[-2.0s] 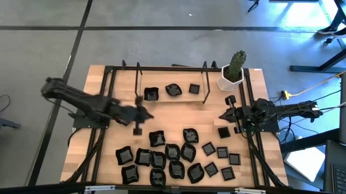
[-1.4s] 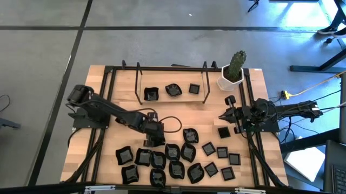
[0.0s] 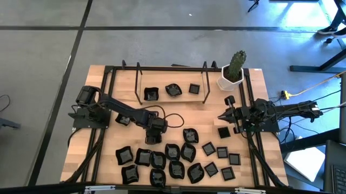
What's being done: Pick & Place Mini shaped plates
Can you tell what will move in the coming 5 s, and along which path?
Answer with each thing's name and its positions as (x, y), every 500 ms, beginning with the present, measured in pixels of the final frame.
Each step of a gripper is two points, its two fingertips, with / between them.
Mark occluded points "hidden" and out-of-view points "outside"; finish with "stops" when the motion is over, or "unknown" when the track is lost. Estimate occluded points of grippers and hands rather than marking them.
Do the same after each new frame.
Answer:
black wavy-edged mini plate: (155, 137) (153, 127) (155, 102) (154, 95) (153, 94) stops
robot's left gripper: (157, 129)/(156, 132) (158, 127)/(158, 127) (159, 96)/(159, 96) (157, 88)/(157, 88) (155, 87)/(155, 88) (153, 88)/(153, 88) (154, 87)/(154, 88) (150, 80)/(150, 85) (152, 92)/(152, 95) (145, 102)/(145, 102) (144, 102)/(144, 102)

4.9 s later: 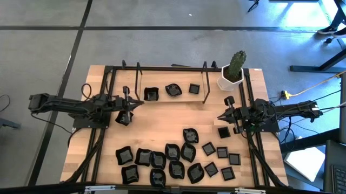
black leaf-shaped mini plate: (191, 136) (191, 136) (191, 136) (191, 136) (191, 136) (191, 136) (191, 136) (191, 136) (191, 136) (191, 136) (181, 129)
robot's right gripper: (217, 119)/(217, 118) (216, 119)/(216, 118) (196, 124)/(196, 124) (193, 131)/(193, 128) (191, 136)/(194, 128) (193, 132)/(195, 124) (193, 135)/(195, 127) (192, 135)/(194, 127) (193, 133)/(193, 130) (192, 131)/(192, 131) (181, 121)/(181, 121)

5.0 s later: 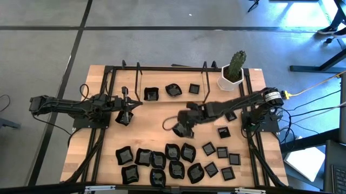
black leaf-shaped mini plate: (181, 129) (177, 92) (174, 91) stops
robot's right gripper: (181, 121)/(181, 121) (181, 85)/(181, 85) (175, 84)/(175, 84) (174, 84)/(175, 83) (172, 82)/(174, 78) (166, 100)/(166, 97) (195, 135)/(195, 135) (218, 122)/(218, 122) (226, 118)/(226, 118) (223, 116)/(224, 115) (221, 117)/(226, 113)

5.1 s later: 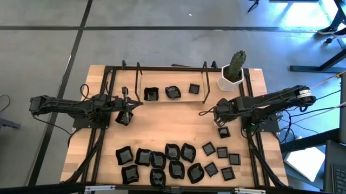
robot's right gripper: (222, 117)/(227, 113) (223, 120)/(228, 117) (225, 121)/(230, 117) (225, 121)/(230, 117) (225, 120)/(226, 119) (219, 119)/(220, 118) (202, 119)/(202, 119) (187, 97)/(187, 96) (195, 88)/(195, 88) (196, 90)/(196, 89) (194, 92)/(194, 91)

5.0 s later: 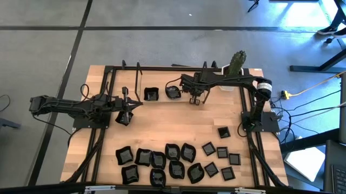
robot's right gripper: (194, 92)/(194, 91) (194, 93)/(194, 90) (192, 92)/(194, 88) (194, 94)/(195, 89) (191, 97)/(192, 93) (185, 95)/(186, 90) (187, 102)/(187, 101) (200, 123)/(200, 123) stops

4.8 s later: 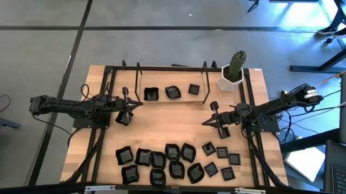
black wavy-edged mini plate: (124, 117) (124, 117) (124, 117) (124, 117) (124, 117) (124, 117) (124, 117) (124, 117) (125, 118) (130, 118) (144, 112)
robot's left gripper: (143, 103)/(143, 103) (143, 104)/(143, 104) (143, 105)/(143, 105) (144, 107)/(144, 107) (136, 123)/(136, 124) (125, 127)/(124, 130) (125, 123)/(125, 130) (124, 123)/(124, 128) (124, 124)/(124, 126) (130, 127)/(130, 127) (149, 115)/(149, 115)

